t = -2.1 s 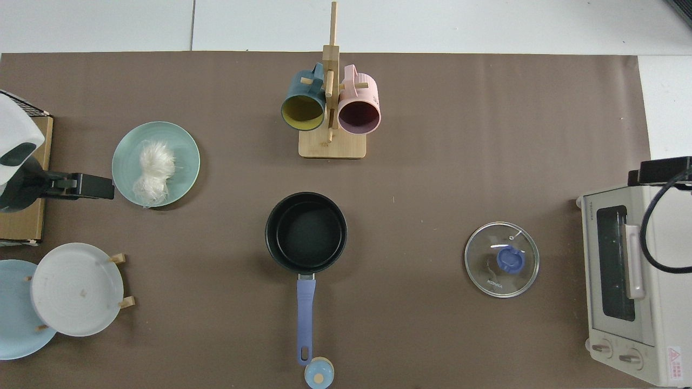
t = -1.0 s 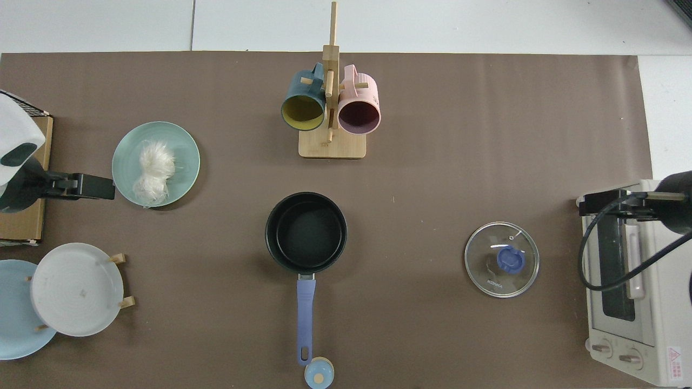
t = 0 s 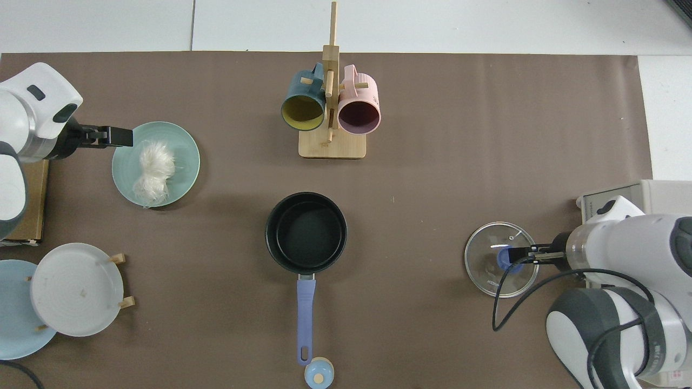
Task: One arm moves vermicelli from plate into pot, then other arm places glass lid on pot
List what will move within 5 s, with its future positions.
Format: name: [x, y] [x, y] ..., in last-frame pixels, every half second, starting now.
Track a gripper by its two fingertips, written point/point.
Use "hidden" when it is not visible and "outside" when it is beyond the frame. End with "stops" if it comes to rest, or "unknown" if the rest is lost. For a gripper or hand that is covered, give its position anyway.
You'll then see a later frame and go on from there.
white vermicelli bundle: [155, 173] [155, 173] [155, 173] [154, 175] [153, 177] [162, 193] [234, 232] [277, 244] [300, 248] [308, 245] [309, 237]
glass lid with blue knob: [502, 259] [502, 259] [502, 259] [504, 258] [515, 250] [535, 241] [553, 251] [559, 250] [558, 222] [522, 221] [463, 251]
robot's left gripper: [128, 141]/[79, 140] [154, 151]/[111, 153] [178, 157]/[139, 160] [178, 160]/[143, 162] [170, 161]/[150, 162] [177, 175]/[156, 175] [291, 214]/[271, 216] [309, 218]/[291, 219] [322, 228]/[305, 229] [326, 226]/[297, 227] [272, 190]/[225, 193]
robot's right gripper: [558, 255]/[515, 256] [544, 256]/[503, 259] [530, 258]/[492, 261] [520, 258]/[495, 260] [527, 246]/[508, 248] [552, 239]/[529, 242] [573, 251]/[549, 253] [581, 228]/[557, 231] [572, 201]/[548, 204] [536, 228]/[513, 230] [462, 254]/[439, 251]

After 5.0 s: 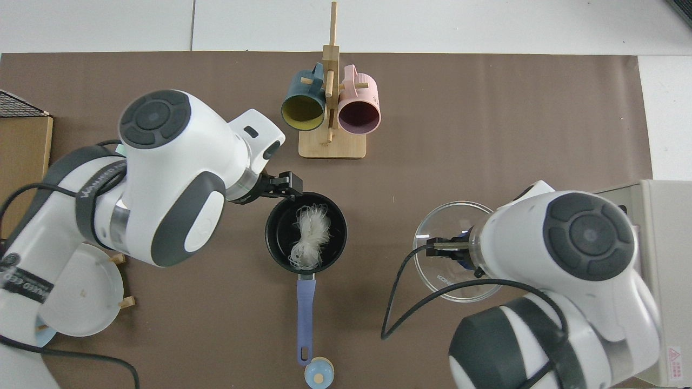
glass lid with blue knob: [463, 251] [424, 253] [362, 257] hidden [306, 232] stops
robot's left gripper: [275, 191]/[228, 194] [153, 188]/[97, 190] [107, 186]/[50, 193] [116, 186]/[58, 193] [102, 187]/[43, 192] stops
robot's right gripper: [464, 253]/[441, 251] [398, 257]/[375, 251] [333, 245]/[313, 237] [312, 232]/[294, 224] [317, 230]/[300, 222] [317, 232]/[300, 223] [320, 231]/[293, 216] [328, 219]/[287, 197] [381, 224]/[332, 207] [503, 221]/[449, 211] [622, 210]/[567, 206]

